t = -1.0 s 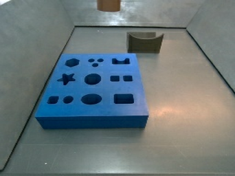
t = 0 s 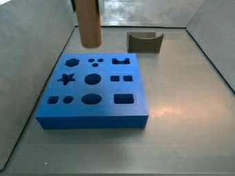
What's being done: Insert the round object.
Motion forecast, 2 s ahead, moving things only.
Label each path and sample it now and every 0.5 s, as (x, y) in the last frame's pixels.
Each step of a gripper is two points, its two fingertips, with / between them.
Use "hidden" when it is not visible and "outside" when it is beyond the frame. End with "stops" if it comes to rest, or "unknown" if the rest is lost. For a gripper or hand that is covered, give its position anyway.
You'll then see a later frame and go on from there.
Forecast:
brown cylinder peg: (89, 21) (91, 40) (90, 57) (90, 61) (93, 68)
robot gripper: (74, 12)/(101, 14) (77, 39)/(102, 40) (78, 54)/(101, 56) (78, 58)/(101, 60) (82, 65)/(104, 67)

